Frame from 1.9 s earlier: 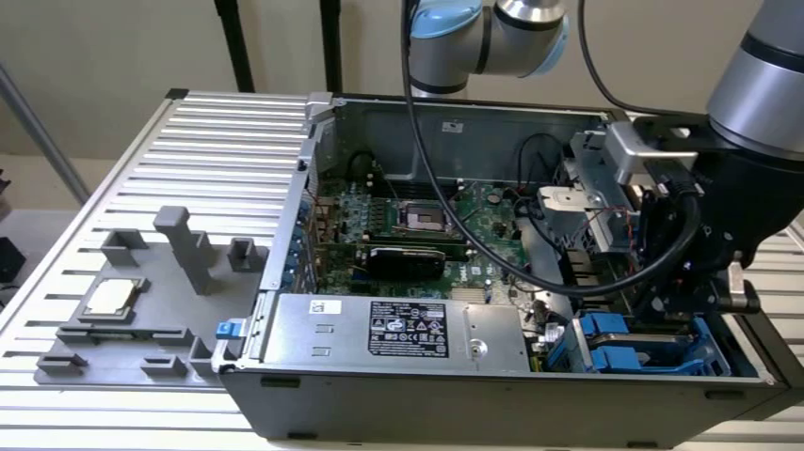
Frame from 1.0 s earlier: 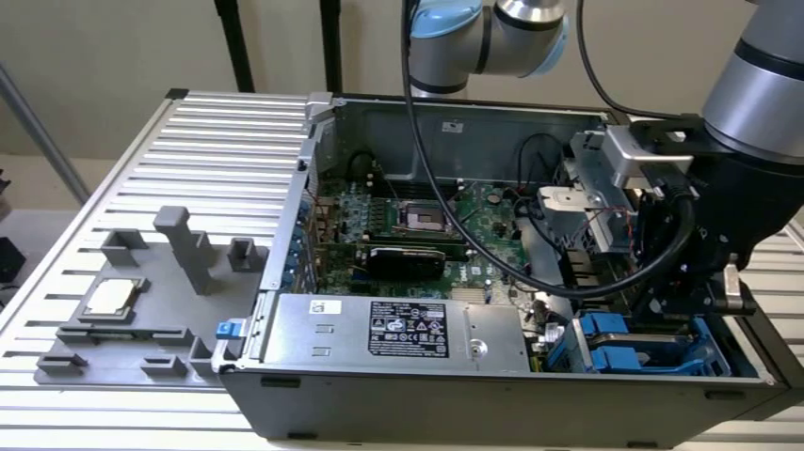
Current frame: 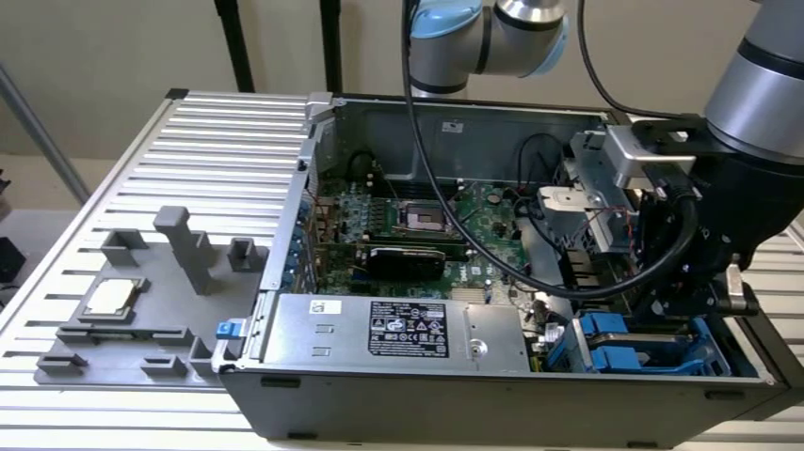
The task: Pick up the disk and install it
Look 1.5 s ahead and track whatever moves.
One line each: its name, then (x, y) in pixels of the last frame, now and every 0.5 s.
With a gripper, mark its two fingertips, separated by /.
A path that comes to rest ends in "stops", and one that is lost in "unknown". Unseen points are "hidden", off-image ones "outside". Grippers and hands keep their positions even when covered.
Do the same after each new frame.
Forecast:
gripper: (642, 310)/(645, 317) (637, 300)/(648, 325) (625, 299)/(635, 323) (619, 298)/(629, 323)

